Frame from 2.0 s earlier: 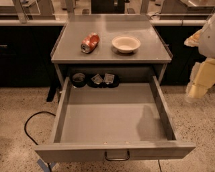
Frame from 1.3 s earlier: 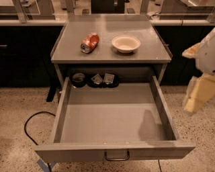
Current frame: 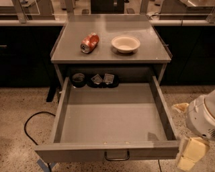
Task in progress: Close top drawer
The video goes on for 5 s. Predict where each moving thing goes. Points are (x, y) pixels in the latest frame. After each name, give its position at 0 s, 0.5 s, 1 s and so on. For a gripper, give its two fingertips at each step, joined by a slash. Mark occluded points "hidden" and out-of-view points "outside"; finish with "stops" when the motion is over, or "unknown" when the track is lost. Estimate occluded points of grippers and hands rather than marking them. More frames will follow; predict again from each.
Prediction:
grey top drawer: (114, 114) (114, 114) (114, 114) (114, 114) (114, 114) (113, 110) (113, 105) (113, 98) (112, 91) stops
white gripper with yellow fingers: (172, 107)/(181, 171) (157, 134)/(171, 171) (150, 154)/(164, 171) (146, 159)/(161, 171) (141, 153)/(155, 171) (134, 148)/(149, 171) (130, 138)/(145, 171) (129, 124)/(141, 162) (128, 111)/(137, 152) (127, 111)/(137, 152) (126, 104)/(135, 145)

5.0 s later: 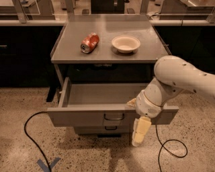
grey top drawer: (112, 91) (112, 91) (112, 91) (112, 91) (112, 91) (112, 91) (112, 91) (112, 87) stops
white gripper with yellow fingers: (126, 104)/(135, 145) (125, 98)/(134, 137) (128, 102)/(137, 143) (131, 107)/(138, 150) (130, 110)/(137, 151) (128, 113)/(136, 152) (127, 115)/(134, 148) (127, 106)/(135, 140) (129, 105)/(137, 141) (130, 110)/(138, 147) (129, 113)/(138, 152)

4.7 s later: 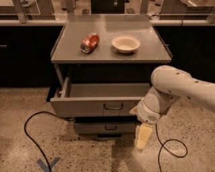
white gripper with yellow fingers: (129, 113)/(139, 150) (128, 114)/(138, 153) (127, 104)/(136, 141) (125, 95)/(134, 130) (126, 96)/(134, 134) (125, 96)/(133, 133) (126, 94)/(134, 131) (128, 93)/(136, 131) (128, 96)/(136, 134) (127, 101)/(136, 140) (126, 107)/(135, 146)

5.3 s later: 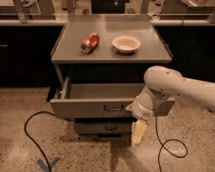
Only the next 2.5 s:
grey top drawer: (112, 86) (112, 85) (112, 83) (111, 80) (111, 76) (111, 73)
white gripper with yellow fingers: (126, 109)/(135, 146) (127, 110)/(135, 142) (129, 106)/(137, 136) (133, 100)/(139, 130) (137, 93)/(141, 123) (136, 88)/(140, 115)

